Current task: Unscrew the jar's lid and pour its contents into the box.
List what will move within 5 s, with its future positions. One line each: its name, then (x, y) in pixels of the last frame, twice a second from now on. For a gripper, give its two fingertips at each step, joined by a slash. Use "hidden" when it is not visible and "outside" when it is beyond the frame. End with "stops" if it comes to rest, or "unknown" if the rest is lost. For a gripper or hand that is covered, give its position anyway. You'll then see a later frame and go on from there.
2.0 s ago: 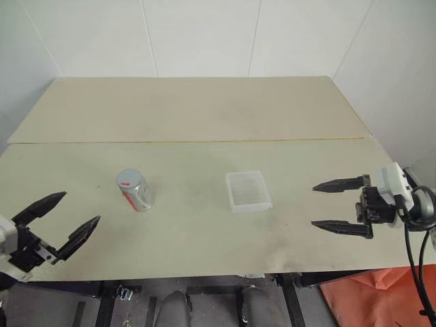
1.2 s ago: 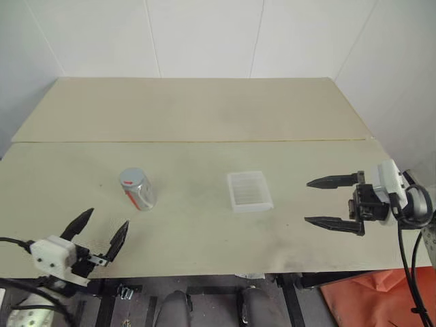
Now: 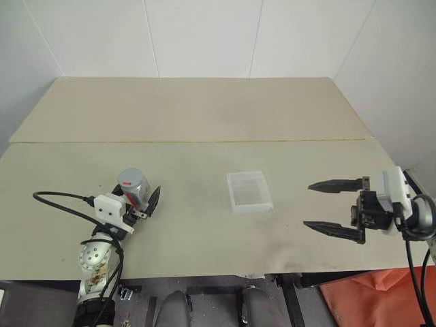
silver can-shaped jar: (136, 191) (138, 193) (180, 162) (216, 170) (218, 172) (217, 173) (218, 176) (221, 184) (224, 191) stops
gray lid with red mark: (131, 178) (132, 181) (174, 147) (215, 156) (218, 157) (217, 158) (217, 162) (220, 169) (223, 176) (225, 178) (226, 178)
left gripper: (124, 180)/(160, 185) (131, 185)/(154, 187) (174, 156)/(198, 161) (211, 161)/(228, 176) (213, 161)/(231, 175) (212, 163)/(230, 179) (214, 166)/(231, 182) (218, 173)/(236, 190) (223, 180)/(241, 197) stops
right gripper: (307, 187)/(302, 222) (310, 187)/(305, 222) (267, 158)/(252, 189) (235, 140)/(210, 163) (229, 144)/(205, 166) (223, 146)/(202, 167) (222, 146)/(206, 167) (228, 140)/(218, 168) (234, 135)/(229, 169) (236, 142)/(219, 175) (228, 161)/(208, 191)

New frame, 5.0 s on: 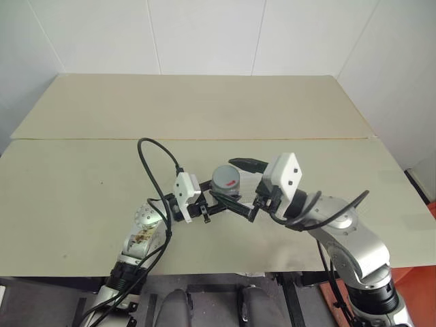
right gripper: (228, 161)/(208, 191) (224, 165)/(209, 187) (219, 168)/(217, 195) (210, 170)/(219, 196) (237, 151)/(244, 191) (225, 159)/(219, 194) (223, 164)/(213, 197) (236, 163)/(226, 196) (254, 160)/(244, 190) (227, 158)/(218, 192) (224, 159)/(215, 193)

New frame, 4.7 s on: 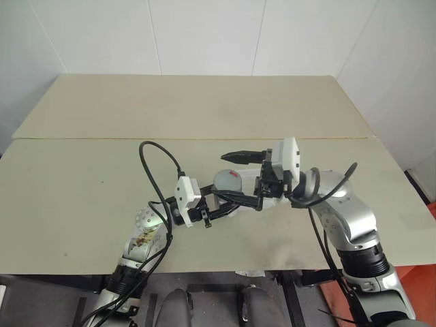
gray lid with red mark: (228, 182) (227, 182) (227, 183) (227, 184) (226, 182) (226, 184) (227, 186) (227, 186) (227, 184) (237, 163) (287, 177)
right gripper: (220, 157)/(211, 191) (226, 160)/(218, 195) (233, 162)/(225, 198) (219, 162)/(211, 198) (227, 162)/(219, 195) (246, 164)/(239, 197) (238, 165)/(233, 200) (223, 166)/(219, 201) (219, 169)/(216, 198) (230, 149)/(223, 171) (285, 166)/(272, 180)

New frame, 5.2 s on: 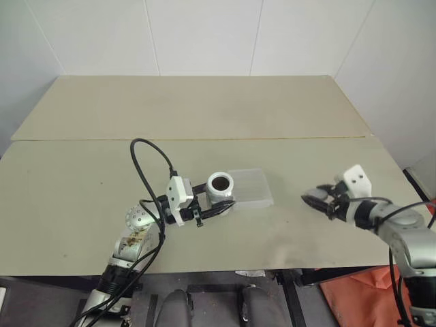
silver can-shaped jar: (220, 193) (225, 174) (230, 155) (240, 147) (244, 143) (240, 136) (202, 147) (194, 161) (194, 170) stops
gray lid with red mark: (315, 196) (318, 202) (320, 208) (322, 211) (324, 211) (326, 212) (319, 208) (316, 207) stops
left gripper: (217, 183)/(236, 201) (226, 162)/(236, 180) (234, 141)/(237, 158) (247, 132)/(240, 145) (255, 130)/(244, 144) (247, 121)/(241, 139) (197, 140)/(213, 146) (186, 156)/(206, 160) (184, 164)/(206, 171) (160, 174)/(181, 191) (132, 185)/(150, 212)
right gripper: (316, 187)/(301, 196) (313, 183)/(297, 198) (310, 180)/(293, 201) (309, 177)/(291, 200) (311, 177)/(292, 199) (313, 176)/(292, 198) (309, 176)/(289, 196) (306, 174)/(287, 195) (306, 175)/(287, 196) (317, 177)/(301, 202) (329, 178)/(319, 208)

